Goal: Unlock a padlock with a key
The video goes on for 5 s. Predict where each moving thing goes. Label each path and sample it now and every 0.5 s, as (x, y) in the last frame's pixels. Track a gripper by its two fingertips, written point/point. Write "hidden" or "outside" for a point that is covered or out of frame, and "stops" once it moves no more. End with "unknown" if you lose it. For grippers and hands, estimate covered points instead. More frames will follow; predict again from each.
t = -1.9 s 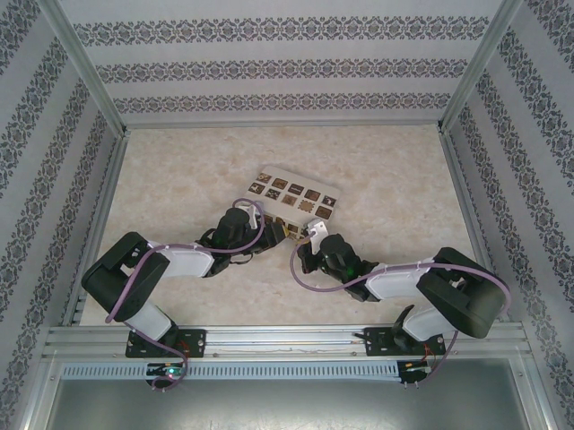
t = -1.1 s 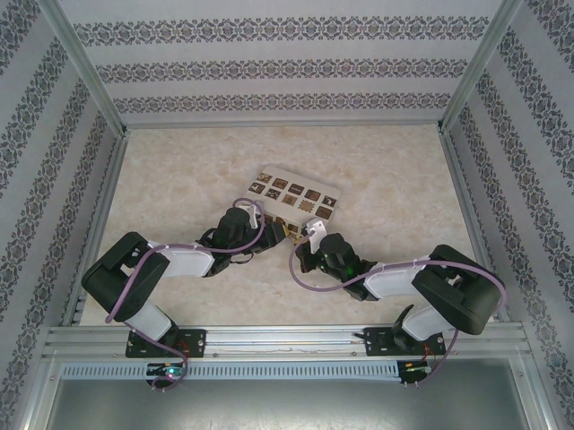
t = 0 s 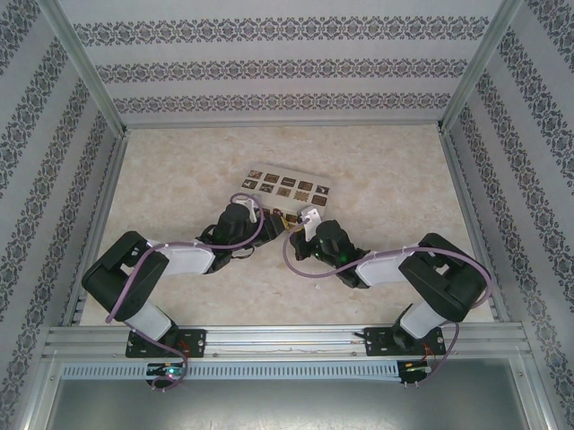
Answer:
robot's left gripper: (285, 225)/(288, 223) (284, 231)/(287, 229) (282, 237)/(291, 232) (256, 227)/(266, 222) (238, 234)/(248, 228) (246, 243)/(254, 234) (260, 236)/(266, 227) (272, 237)/(274, 230) (277, 233)/(278, 225) (279, 228)/(280, 225) (282, 226)/(282, 225)
robot's right gripper: (289, 230)/(289, 230) (288, 237)/(288, 237) (287, 243)/(287, 243) (284, 245)/(284, 245) (280, 245)/(280, 245) (277, 243)/(277, 243) (277, 242)/(277, 242) (278, 241)/(278, 241) (278, 241)/(278, 241) (278, 239)/(278, 240) (288, 242)/(293, 242)

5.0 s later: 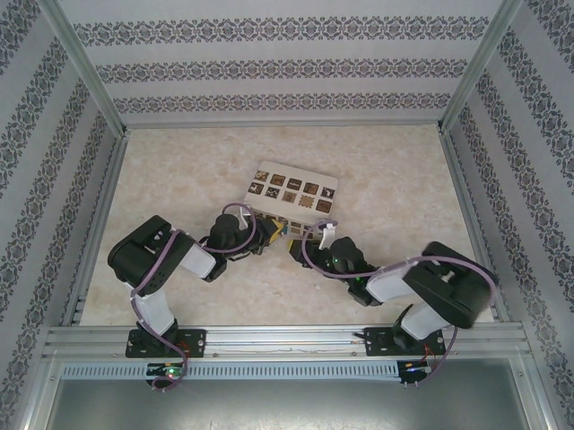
robot's right gripper: (289, 241)/(294, 241) (301, 241)/(314, 228) (305, 253)/(311, 232) (302, 255)/(304, 237) (294, 245)/(296, 235) (291, 243)/(293, 236) (292, 241)/(293, 236) (292, 238)/(292, 238) (291, 237)/(292, 237) (289, 233)/(289, 233) (289, 233)/(289, 233)

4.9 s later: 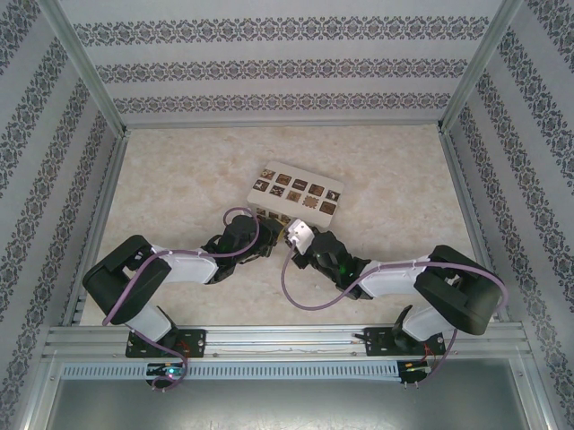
beige box with brown picture squares: (295, 200) (299, 203) (304, 207) (312, 213) stops
small blue padlock: hidden (299, 232) (306, 235) (321, 240) (322, 243) (320, 244) (314, 247) stops
robot's left gripper: (286, 226)/(286, 225) (286, 227)/(289, 218) (250, 217)/(260, 208) (231, 217)/(247, 209) (229, 215)/(246, 208) (229, 215)/(246, 209) (228, 215)/(245, 208) (223, 209)/(245, 203) (233, 207)/(253, 199) (260, 203)/(276, 196) (262, 213)/(276, 207)
robot's right gripper: (289, 233)/(289, 233) (294, 233)/(294, 233) (311, 238)/(311, 238) (326, 242)/(326, 242) (333, 246)/(333, 246) (328, 253)/(328, 253) (323, 255)/(327, 258) (326, 241)/(338, 250) (326, 236)/(344, 248) (328, 232)/(345, 244) (324, 228)/(341, 239)

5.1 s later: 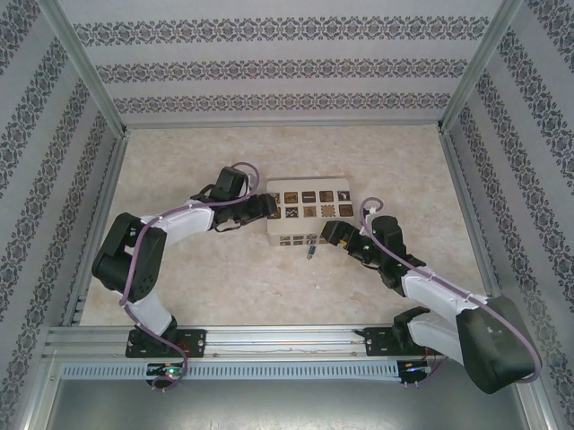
beige box with brown picture squares: (310, 212) (303, 208) (295, 205) stops
small blue padlock: (312, 247) (311, 241) (309, 236) stops
small silver key: (309, 257) (308, 250) (308, 245) stops
robot's left gripper: (263, 213)/(276, 207) (259, 217)/(272, 211) (254, 221)/(267, 215) (247, 221)/(262, 213) (231, 206)/(247, 199) (217, 205)/(243, 201) (235, 192)/(259, 188) (276, 178)/(298, 178) (295, 174)/(317, 175) (300, 183)/(321, 184) (298, 190)/(319, 191)
robot's right gripper: (323, 227)/(340, 238) (314, 218)/(333, 225) (308, 209)/(327, 215) (312, 208)/(331, 215) (322, 209)/(340, 216) (336, 210)/(355, 220) (352, 211)/(367, 227) (351, 216)/(366, 232) (350, 218)/(365, 235) (348, 221)/(364, 237) (342, 219)/(356, 235)

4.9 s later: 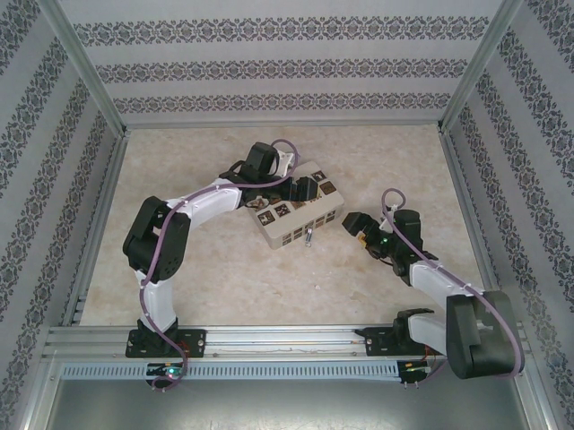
robot's right gripper: (343, 220)/(359, 236) (327, 218)/(339, 229) (315, 220)/(327, 227) (312, 222)/(323, 228) (306, 225)/(315, 229) (303, 222)/(310, 225) (302, 224)/(307, 226) (303, 225)/(307, 227) (304, 226)/(306, 226) (305, 226)/(306, 226) (310, 226)/(310, 226)

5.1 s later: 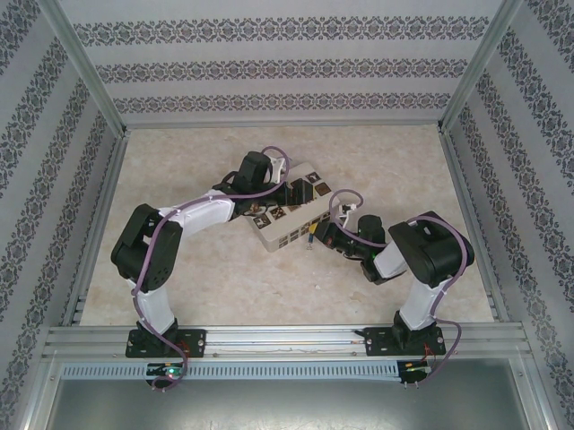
small blue padlock: (310, 236) (310, 235) (310, 233) (312, 231) (321, 224) (331, 218) (339, 214) (333, 231) (324, 250) (314, 270) (310, 277)
small silver key: (309, 246) (308, 244) (306, 242) (307, 238) (316, 232) (327, 225) (335, 222) (331, 240) (324, 260) (316, 279) (312, 287)
robot's left gripper: (294, 196)/(315, 193) (296, 198)/(317, 194) (300, 200)/(320, 196) (301, 200)/(321, 196) (302, 201)/(322, 198) (300, 203)/(320, 200) (269, 191)/(290, 188) (238, 193)/(262, 197) (201, 212)/(231, 219) (188, 220)/(220, 224) (186, 220)/(218, 223)
robot's right gripper: (311, 226)/(311, 226) (313, 226)/(313, 226) (314, 224)/(314, 224) (317, 221)/(317, 222) (323, 217)/(323, 217) (332, 214)/(332, 214) (347, 201)/(347, 201) (334, 219)/(334, 219) (321, 241)/(321, 241) (310, 261)/(310, 261) (308, 268)/(308, 268)

